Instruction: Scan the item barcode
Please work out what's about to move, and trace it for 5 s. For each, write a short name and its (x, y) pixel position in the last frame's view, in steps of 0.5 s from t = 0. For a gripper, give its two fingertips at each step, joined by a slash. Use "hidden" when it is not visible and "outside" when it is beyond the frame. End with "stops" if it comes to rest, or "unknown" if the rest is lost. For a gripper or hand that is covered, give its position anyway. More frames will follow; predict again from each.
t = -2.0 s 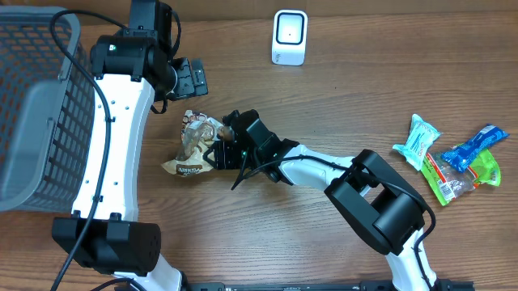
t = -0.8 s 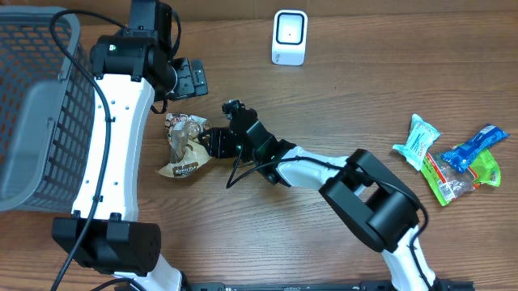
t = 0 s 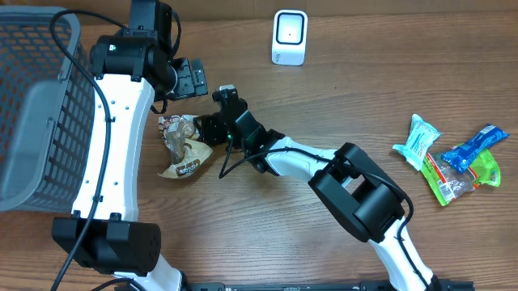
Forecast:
beige and clear snack bag: (184, 146) (183, 146) (209, 142) (253, 136) (265, 136) (266, 137) (270, 135) (278, 132) (288, 96) (299, 67) (310, 60)
robot's right gripper: (196, 119)/(214, 115) (190, 160)/(208, 157) (206, 157)/(206, 157) (278, 126)/(278, 126) (285, 113)/(304, 108) (265, 135)/(282, 118) (270, 150)/(286, 129) (287, 140)/(288, 140) (290, 99)/(291, 98) (311, 80)/(312, 79) (322, 71)/(323, 70)

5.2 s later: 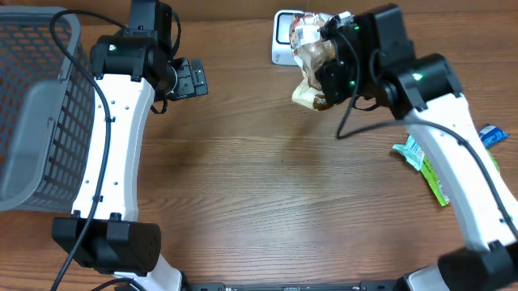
beige and clear snack bag: (314, 58) (303, 88) (292, 118) (291, 118) (290, 117) (291, 117) (297, 115) (306, 111) stops
robot's right gripper: (320, 76)/(322, 75) (303, 107)/(304, 107) (291, 118)/(308, 120) (321, 97)/(347, 107) (298, 119)/(314, 130) (284, 124)/(293, 132) (299, 130)/(301, 132) (322, 112)/(338, 113) (330, 109)/(351, 127) (329, 101)/(340, 123) (323, 99)/(329, 113)

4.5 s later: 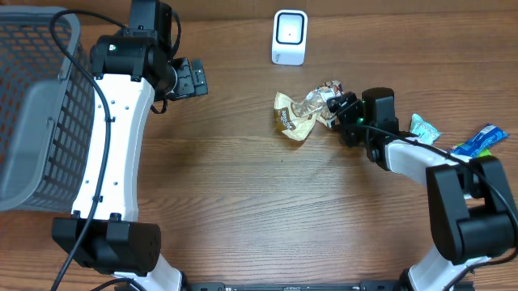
beige and clear snack bag: (308, 111) (305, 111) (302, 112) (306, 110) (310, 107) (309, 107) (321, 97) (361, 38) (343, 9) (326, 8) (312, 7)
robot's right gripper: (329, 101)/(340, 123) (323, 99)/(329, 113) (326, 114)/(326, 114) (327, 90)/(345, 101) (311, 100)/(332, 116) (304, 102)/(315, 111) (323, 111)/(330, 115) (364, 29)/(369, 29) (338, 4)/(339, 2) (315, 16)/(316, 14) (309, 10)/(310, 8)

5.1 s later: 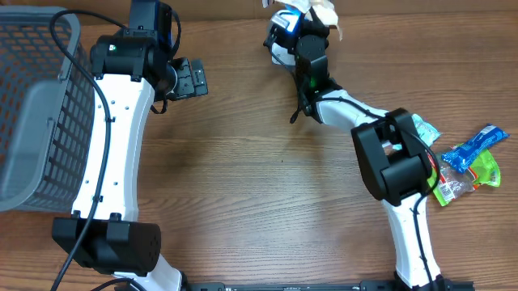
beige and clear snack bag: (309, 6) (318, 5) (326, 4) (324, 6) (318, 10) (357, 26) (443, 75) (482, 120) (479, 115) (477, 111) (477, 111)
robot's right gripper: (308, 12)/(309, 11) (317, 15)/(318, 14) (321, 6)/(322, 5) (319, 11)/(319, 9) (316, 17)/(316, 16) outside (493, 82)/(496, 84) (483, 114)/(487, 120) (462, 96)/(476, 111) (433, 112)/(477, 124) (442, 127)/(487, 147)

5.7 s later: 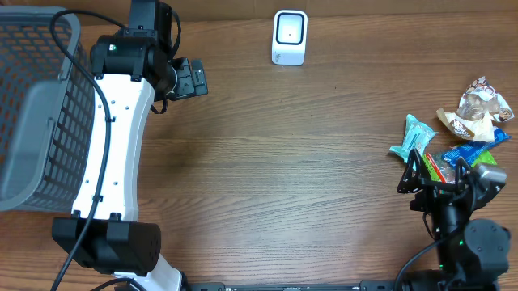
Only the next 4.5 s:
robot's left gripper: (154, 97)/(198, 86) (154, 97)/(198, 86) (154, 97)/(198, 86) (154, 97)/(198, 86) (169, 84)/(220, 80) (151, 116)/(196, 112) (155, 155)/(200, 157) (149, 170)/(193, 171) stops
robot's right gripper: (412, 150)/(457, 159) (403, 158)/(444, 166) (390, 161)/(430, 163) stops

